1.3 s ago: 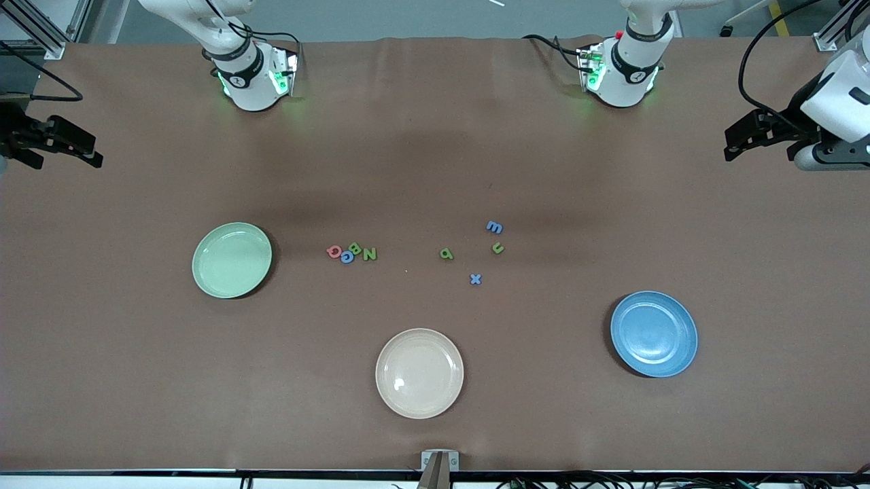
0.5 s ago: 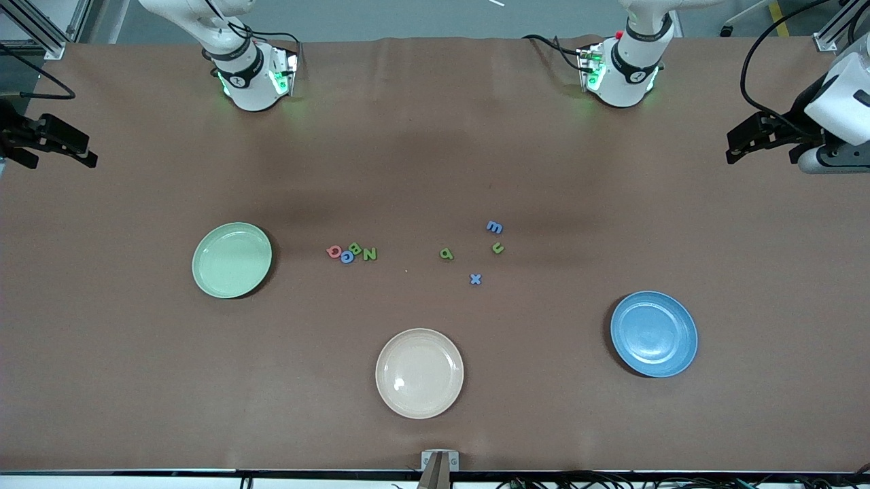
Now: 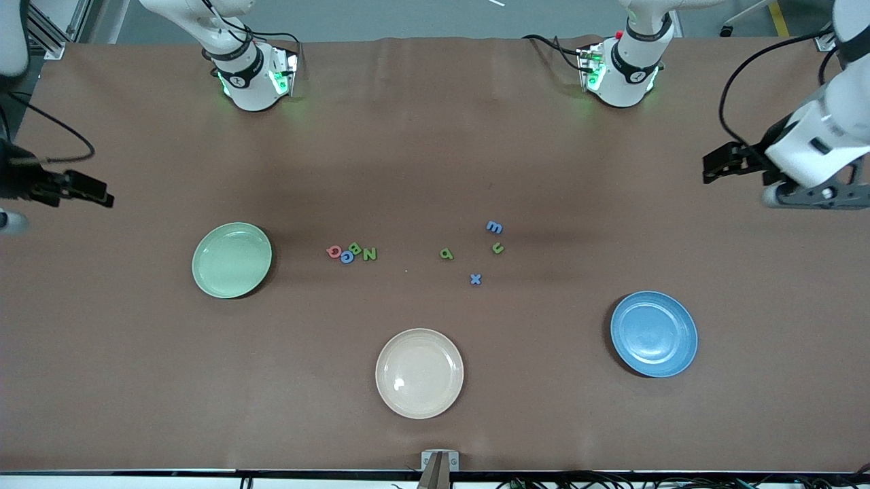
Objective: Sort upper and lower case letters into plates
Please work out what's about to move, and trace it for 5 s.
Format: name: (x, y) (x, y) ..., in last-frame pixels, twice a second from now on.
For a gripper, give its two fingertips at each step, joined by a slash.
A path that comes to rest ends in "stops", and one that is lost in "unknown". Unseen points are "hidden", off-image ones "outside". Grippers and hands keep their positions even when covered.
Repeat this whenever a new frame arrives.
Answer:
robot's left gripper: (707, 179)/(761, 179) (628, 201)/(677, 208) (531, 252)/(572, 256) (480, 271)/(510, 274) (463, 276)/(486, 278) (464, 277)/(484, 278) (476, 286)/(487, 287) (561, 306)/(573, 307) (624, 312)/(636, 314) (655, 310)/(666, 311) (644, 312)/(669, 315)
robot's right gripper: (62, 202)/(111, 202) (104, 243)/(145, 247) (204, 256)/(236, 269) (268, 259)/(296, 275) (290, 256)/(318, 272) (299, 254)/(326, 270) (310, 249)/(335, 267) (321, 245)/(344, 263) (326, 244)/(346, 260) (331, 246)/(342, 254) (306, 248)/(317, 255)

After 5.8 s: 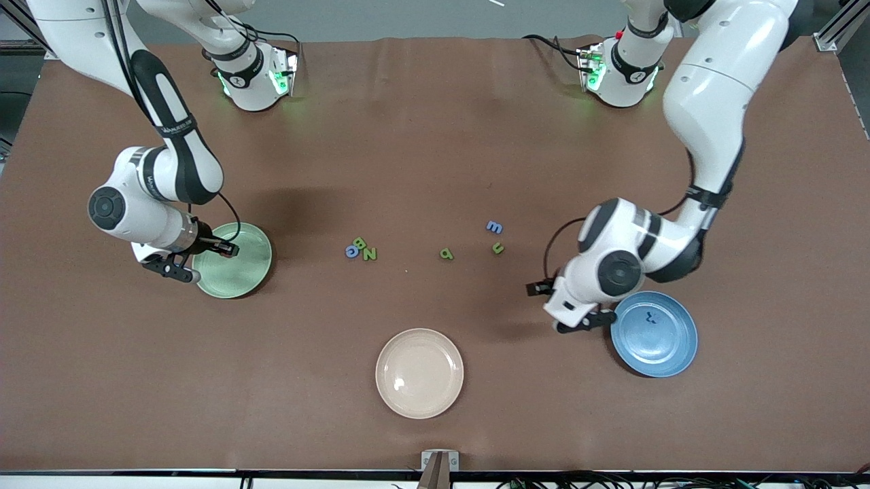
robot's left gripper: (536, 289)/(570, 282) (497, 268)/(523, 254) (489, 255)/(509, 243) (486, 250)/(502, 240) (490, 250)/(499, 245) (531, 281)/(540, 276) (632, 306)/(643, 304) (657, 310)/(667, 309) (648, 311)/(671, 308) (611, 296)/(647, 294) (544, 261)/(579, 257)
robot's right gripper: (225, 247)/(236, 251) (230, 245)/(242, 248) (221, 245)/(251, 255) (279, 250)/(309, 264) (327, 252)/(353, 268) (337, 249)/(363, 265) (338, 245)/(363, 261) (340, 245)/(361, 258) (346, 247)/(356, 253) (304, 251)/(316, 256) (221, 253)/(234, 256)

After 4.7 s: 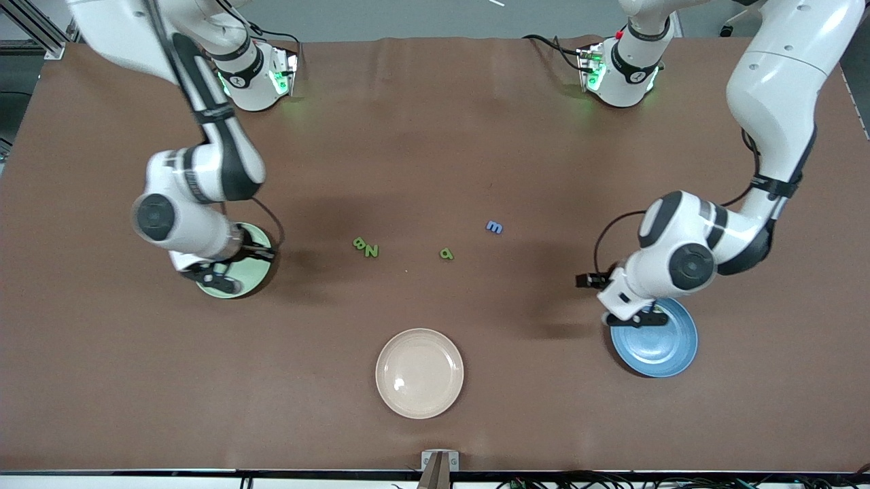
robot's left gripper: (583, 283)/(620, 282) (526, 253)/(558, 248) (491, 239)/(514, 228) (484, 233)/(502, 221) (487, 231)/(504, 219) (485, 231)/(501, 221) (488, 228)/(496, 223) (497, 258)/(505, 252) (560, 298)/(570, 294) (624, 313)/(635, 310) (641, 314)/(653, 313)
robot's right gripper: (260, 252)/(273, 256) (223, 253)/(235, 256) (242, 253)/(253, 256) (236, 250)/(263, 257) (301, 242)/(331, 257) (326, 244)/(353, 262) (339, 238)/(363, 257) (347, 234)/(370, 252) (354, 241)/(364, 249) (314, 249)/(325, 256) (221, 259)/(233, 263)

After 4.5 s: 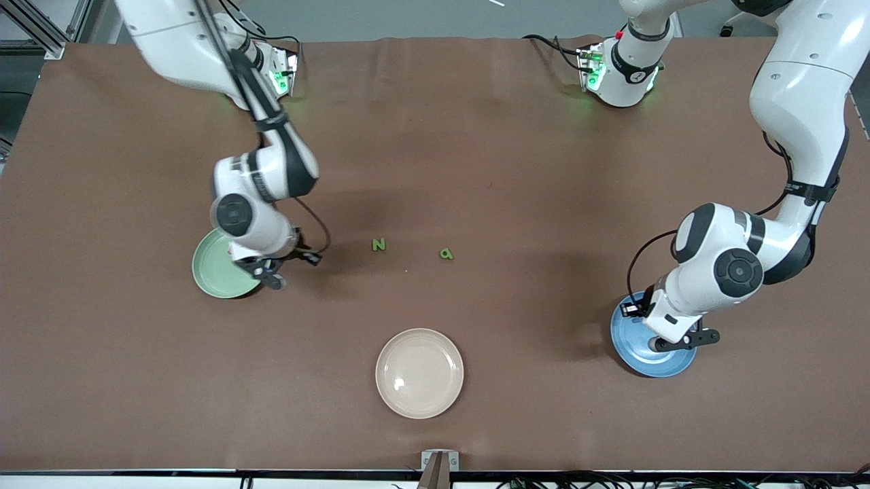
robot's left gripper: (627, 313)/(638, 310) (640, 315)/(654, 313) (618, 317)/(655, 314) (533, 290)/(567, 283) (471, 260)/(500, 254) (442, 258)/(468, 249) (432, 262)/(453, 252) (433, 260)/(451, 252) (444, 267)/(453, 263) (504, 299)/(513, 294) (579, 314)/(590, 310)
robot's right gripper: (305, 250)/(316, 257) (214, 259)/(226, 263) (206, 265)/(218, 268) (210, 265)/(222, 268) (205, 264)/(236, 271) (274, 256)/(304, 270) (333, 243)/(362, 259) (344, 247)/(378, 250) (371, 243)/(404, 242) (372, 245)/(398, 243) (370, 245)/(383, 244)

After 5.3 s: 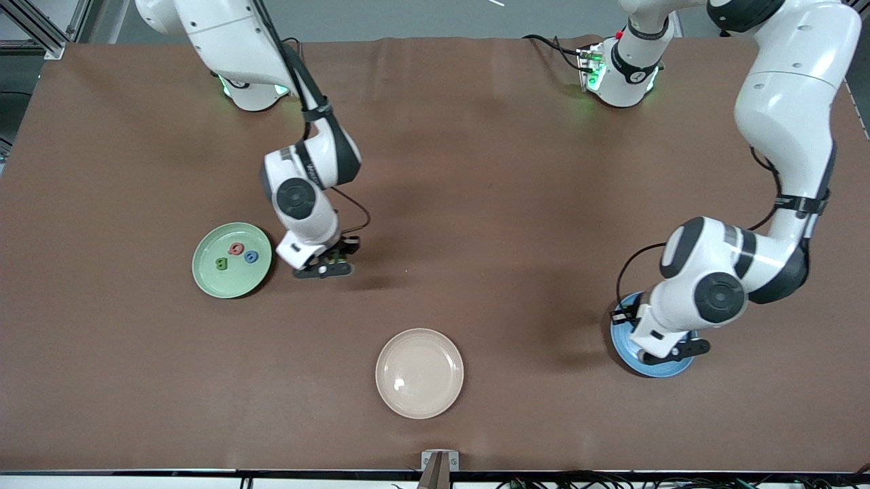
robot's left gripper: (620, 314)/(631, 312) (641, 320)/(652, 318) (633, 323)/(644, 321) (632, 323)/(643, 321) (635, 324)/(645, 322) (634, 323)/(644, 322) (636, 323)/(646, 321) (631, 325)/(654, 321) (653, 320)/(694, 316) (702, 288)/(750, 285) (735, 229)/(790, 225)
robot's right gripper: (333, 256)/(346, 255) (227, 274)/(240, 270) (212, 275)/(223, 271) (232, 274)/(244, 270) (229, 276)/(240, 272) (210, 283)/(242, 272) (179, 271)/(215, 270) (149, 251)/(192, 252) (116, 239)/(162, 242) (117, 225)/(166, 226) (102, 213)/(152, 212)

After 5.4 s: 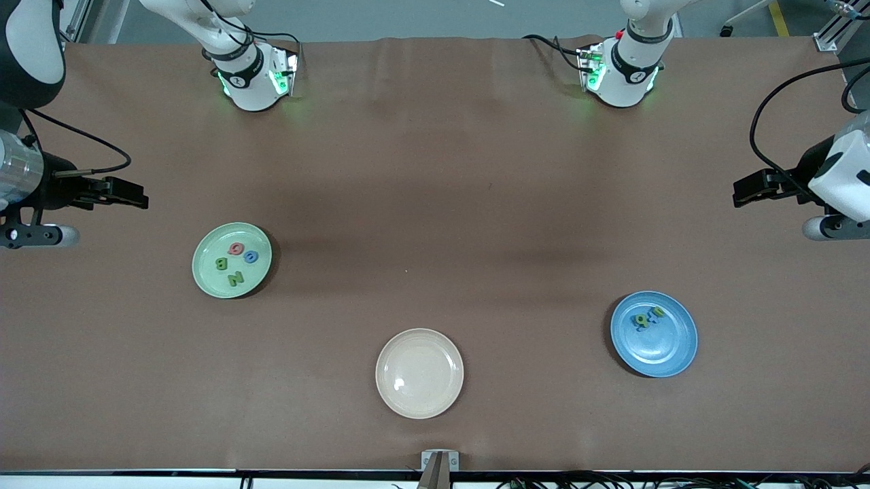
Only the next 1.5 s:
robot's left gripper: (737, 202)/(795, 198) (723, 167)/(784, 162) (731, 157)/(786, 151) (726, 155)/(781, 149)
robot's right gripper: (96, 205)/(146, 204) (93, 204)/(144, 202) (90, 203)/(141, 202) (69, 197)/(123, 196)

